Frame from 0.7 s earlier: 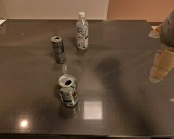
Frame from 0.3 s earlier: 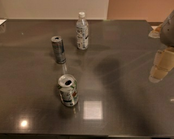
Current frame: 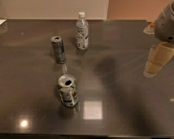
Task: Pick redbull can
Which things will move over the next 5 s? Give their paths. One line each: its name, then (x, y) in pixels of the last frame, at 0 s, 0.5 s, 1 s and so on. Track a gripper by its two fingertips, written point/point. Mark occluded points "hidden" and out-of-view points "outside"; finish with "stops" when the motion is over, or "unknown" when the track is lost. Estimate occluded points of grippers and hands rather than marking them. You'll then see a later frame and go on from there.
robot gripper: (148, 75)/(145, 32) (128, 62)/(125, 22) (107, 54)/(105, 17) (87, 50)/(88, 17) (71, 52)/(77, 22) (64, 53)/(71, 24) (58, 54)/(65, 27) (54, 55)/(61, 30) (54, 55)/(60, 31) (56, 49)/(58, 38) (56, 46)/(58, 38)

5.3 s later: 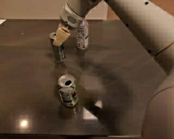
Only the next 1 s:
slim Red Bull can: (57, 47) (62, 41) (68, 34)
robot gripper: (56, 45)/(58, 36) (61, 39)/(63, 30) (67, 31)/(68, 22)

